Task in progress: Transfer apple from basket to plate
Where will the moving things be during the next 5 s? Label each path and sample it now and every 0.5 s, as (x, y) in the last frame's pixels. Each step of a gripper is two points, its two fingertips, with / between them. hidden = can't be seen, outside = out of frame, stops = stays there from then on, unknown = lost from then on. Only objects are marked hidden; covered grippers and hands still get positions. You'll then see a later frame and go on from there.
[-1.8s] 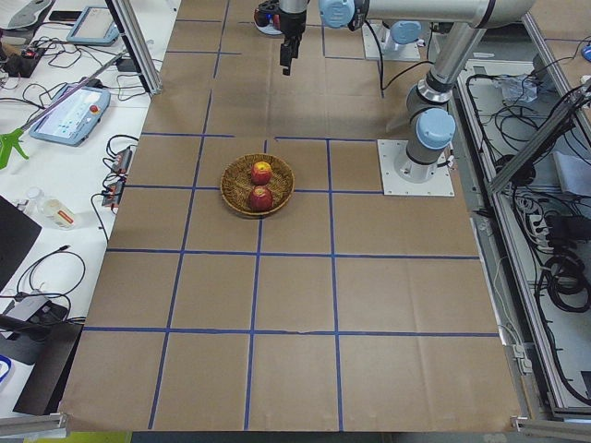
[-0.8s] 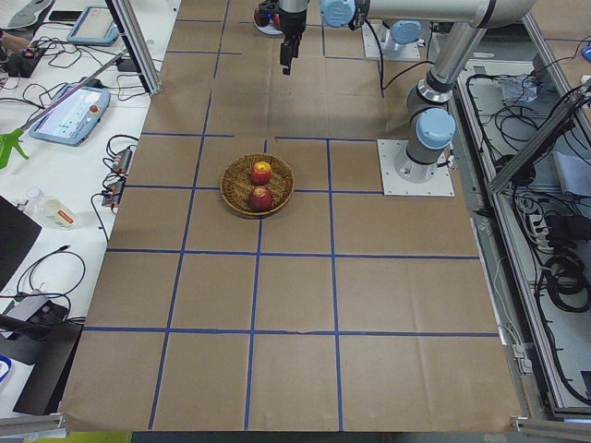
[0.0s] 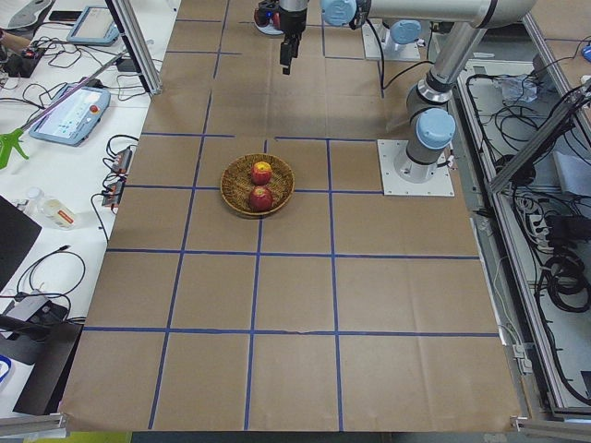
red-yellow apple: (261, 173) (261, 173) (261, 173) (261, 173) (261, 173) (262, 172) (264, 172) (262, 167) (262, 142) (263, 108) (263, 80)
robot's left gripper: (287, 74)/(294, 59) (289, 78)/(296, 62) (274, 109)/(284, 92) (251, 145)/(266, 130) (248, 166)/(263, 151) (252, 178)/(267, 162) (261, 181)/(275, 164) (260, 178)/(270, 167) (254, 149)/(262, 139) (258, 104)/(263, 95) (262, 88)/(266, 80)

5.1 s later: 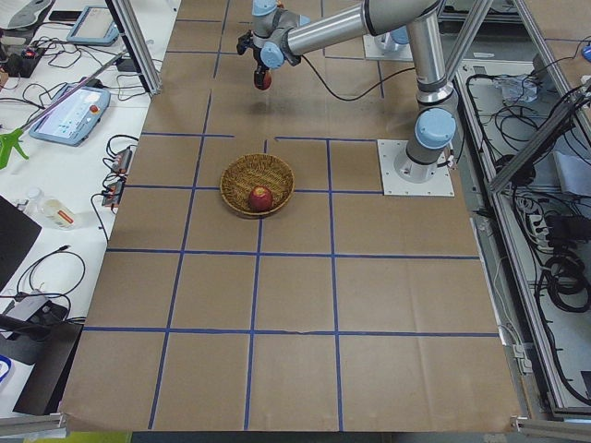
red-yellow apple: (263, 80) (265, 84) (265, 85) (265, 86) (265, 86) (265, 86) (265, 86) (265, 86) (265, 86) (262, 73) (259, 57)
robot's left gripper: (262, 89)/(267, 80) (264, 92)/(269, 84) (265, 94)/(270, 84) (262, 83)/(269, 70) (270, 57)/(275, 42) (296, 68)/(295, 50) (299, 74)/(297, 56) stops
robot's right gripper: outside outside outside outside outside (268, 18)/(270, 5) (259, 47)/(262, 34) (259, 77)/(262, 63) (263, 87)/(264, 72) (265, 93)/(266, 79) (262, 89)/(262, 80)

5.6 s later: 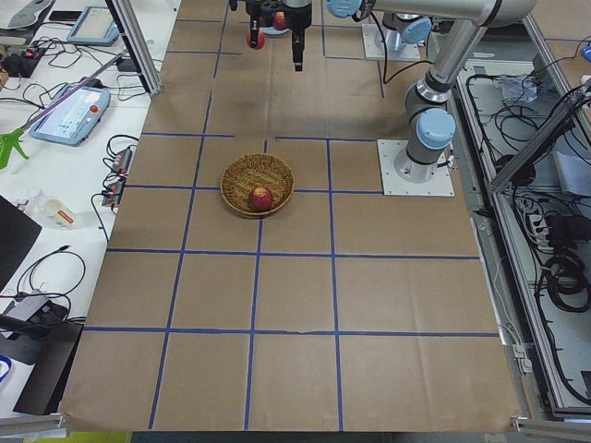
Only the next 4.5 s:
robot's right gripper: (255, 48)/(256, 40) (263, 5)/outside outside (277, 3)/outside (275, 6)/outside (274, 4)/outside outside outside outside outside

